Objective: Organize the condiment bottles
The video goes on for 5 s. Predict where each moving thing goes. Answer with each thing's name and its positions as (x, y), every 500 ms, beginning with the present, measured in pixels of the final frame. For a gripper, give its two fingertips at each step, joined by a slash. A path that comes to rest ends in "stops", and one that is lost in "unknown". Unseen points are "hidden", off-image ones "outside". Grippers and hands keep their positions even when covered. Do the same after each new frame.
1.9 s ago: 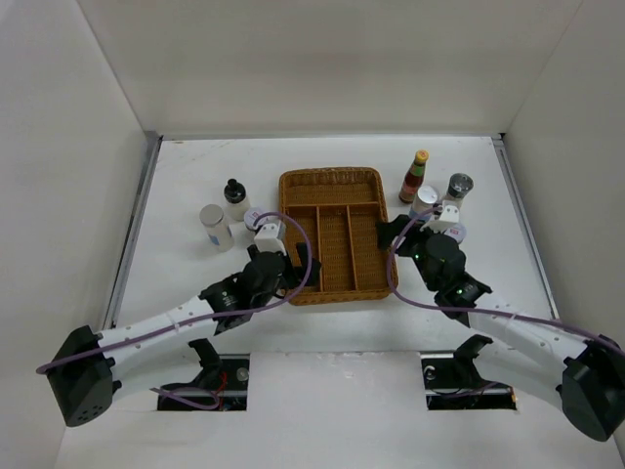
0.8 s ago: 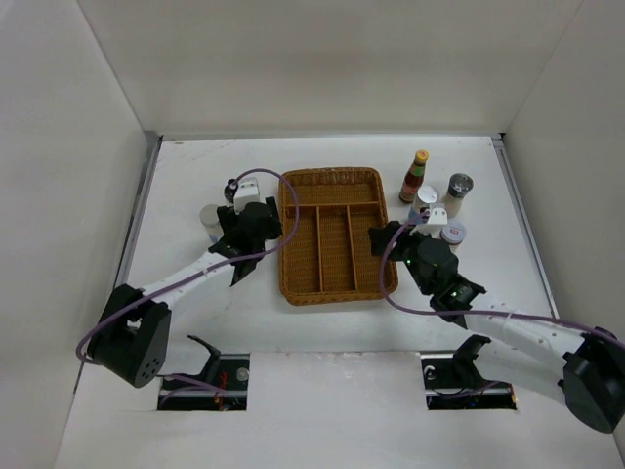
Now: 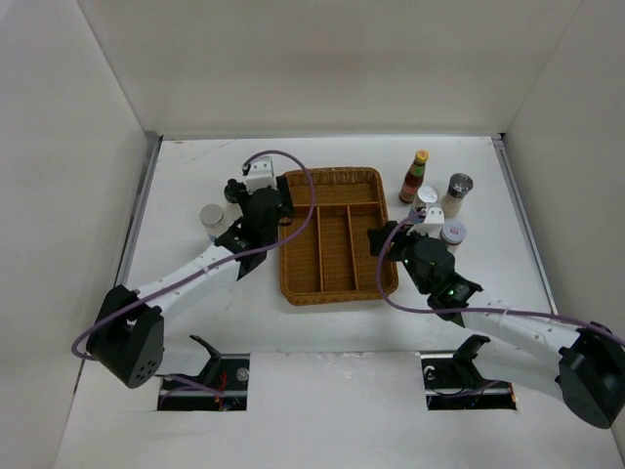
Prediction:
silver-lidded shaker with blue label: (423, 205) (423, 205) (423, 205) (421, 211) (421, 208) (383, 169) (339, 178) (330, 184) stops
robot's left gripper: (257, 194)/(280, 191) (291, 180)/(311, 179) (285, 182)/(319, 180) (269, 201)/(306, 198) (264, 240)/(299, 240) (263, 240)/(298, 240) (252, 238)/(285, 235) (235, 230)/(270, 221) (197, 226)/(231, 209) (200, 218)/(229, 204) (210, 217)/(230, 208)
robot's right gripper: (369, 229)/(393, 229) (369, 228)/(394, 228) (399, 207)/(430, 213) (418, 200)/(450, 209) (415, 197)/(436, 202) (378, 161)/(403, 162) (323, 176)/(344, 173) (317, 180)/(348, 176) (348, 181)/(381, 180) (354, 193)/(385, 192) (375, 189)/(406, 192)

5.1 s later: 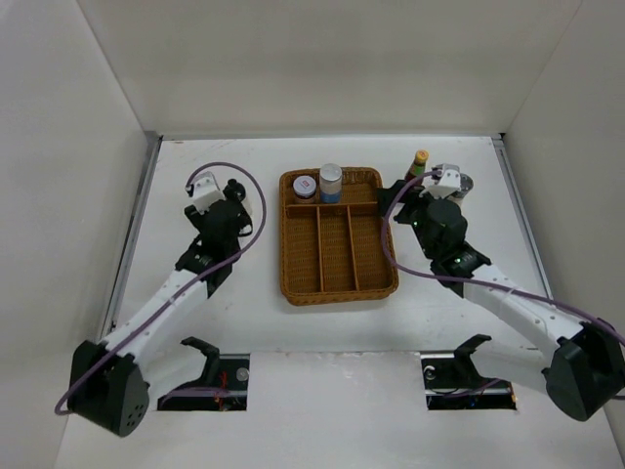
dark-topped salt grinder: (455, 194) (455, 194) (455, 194) (455, 194) (455, 194) (456, 195) (461, 197) (428, 157) (364, 182) stops
robot's left gripper: (214, 214)/(234, 205) (277, 208)/(299, 205) (289, 207)/(311, 205) (264, 215)/(300, 212) (276, 236)/(309, 237) (283, 238)/(315, 240) (281, 237)/(313, 239) (272, 235)/(304, 234) (257, 233)/(289, 228) (248, 235)/(281, 228) (215, 208)/(239, 196)
robot's right gripper: (379, 188)/(410, 192) (408, 187)/(421, 190) (433, 185)/(464, 198) (408, 159)/(439, 167) (453, 174)/(484, 189) (446, 184)/(475, 196) (458, 183)/(480, 193) (433, 132)/(460, 140) (356, 166)/(378, 167) (352, 172)/(377, 173) (366, 158)/(397, 162)

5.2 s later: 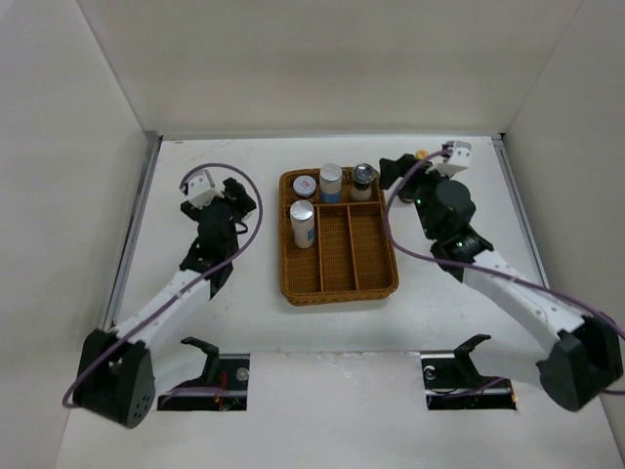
white bottle with black cap: (236, 200) hidden hidden hidden hidden (255, 257) (255, 257) (254, 257) (252, 259) (248, 246) (251, 260)
robot's left gripper: (213, 200)/(240, 187) (224, 192)/(252, 182) (230, 197)/(248, 191) (216, 194)/(236, 187) (278, 190)/(286, 189) (228, 227)/(257, 216) (229, 244)/(255, 231) (232, 249)/(254, 237) (235, 245)/(253, 236) (232, 245)/(251, 238) (236, 244)/(245, 242)
robot's right gripper: (382, 159)/(414, 164) (402, 177)/(432, 181) (400, 179)/(431, 183) (398, 181)/(429, 184) (403, 179)/(434, 184) (401, 187)/(419, 189) (395, 190)/(419, 192) stops

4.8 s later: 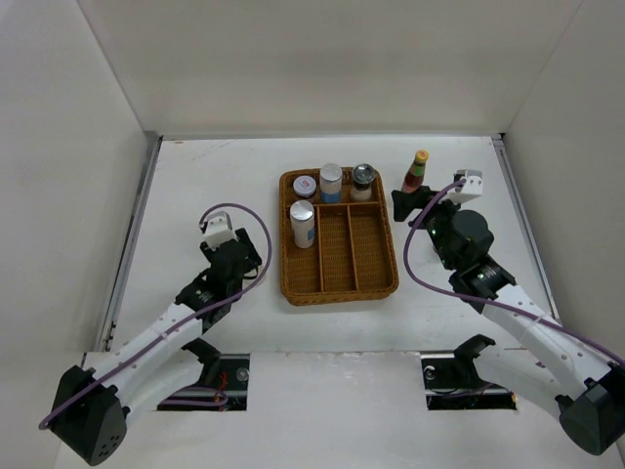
white bottle with black cap: (248, 262) (256, 255) (270, 252) (307, 260) (306, 265) stops
red sauce bottle with yellow cap: (413, 178) (413, 178) (413, 178) (413, 178) (413, 178) (413, 178) (414, 178) (417, 178) (371, 190) (336, 209) (332, 213)
robot's left gripper: (232, 250)/(250, 244) (242, 241)/(251, 239) (263, 228)/(273, 227) (297, 232)/(306, 232) (285, 241)/(316, 244) (242, 229)/(276, 221) (245, 239)/(279, 230) stops
robot's right gripper: (394, 190)/(419, 192) (393, 190)/(420, 192) (394, 190)/(421, 192) (395, 190)/(422, 192) (403, 185)/(431, 190) (410, 156)/(442, 165) (412, 159)/(433, 164) (423, 156)/(437, 158) (365, 166)/(380, 165) (330, 195)/(344, 192) (323, 190)/(353, 185)

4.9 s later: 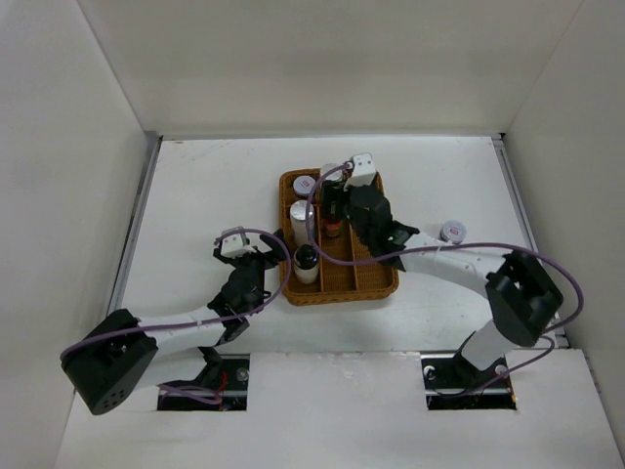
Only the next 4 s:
dark jar with white lid: (449, 238) (449, 238) hidden hidden hidden hidden (363, 223) stops
robot's left gripper: (247, 237)/(280, 228) (247, 236)/(279, 227) (248, 237)/(280, 228) (248, 237)/(280, 228) (248, 238)/(280, 229) (247, 237)/(279, 228) (220, 240)/(249, 223) (213, 246)/(241, 225) (211, 248)/(240, 227)
robot's right gripper: (322, 191)/(350, 186) (441, 196)/(473, 212) (438, 229)/(466, 241) (410, 211)/(435, 216) (356, 214)/(379, 212) (352, 205)/(384, 205) (434, 195)/(460, 212) (418, 208)/(440, 226) (416, 214)/(436, 234)

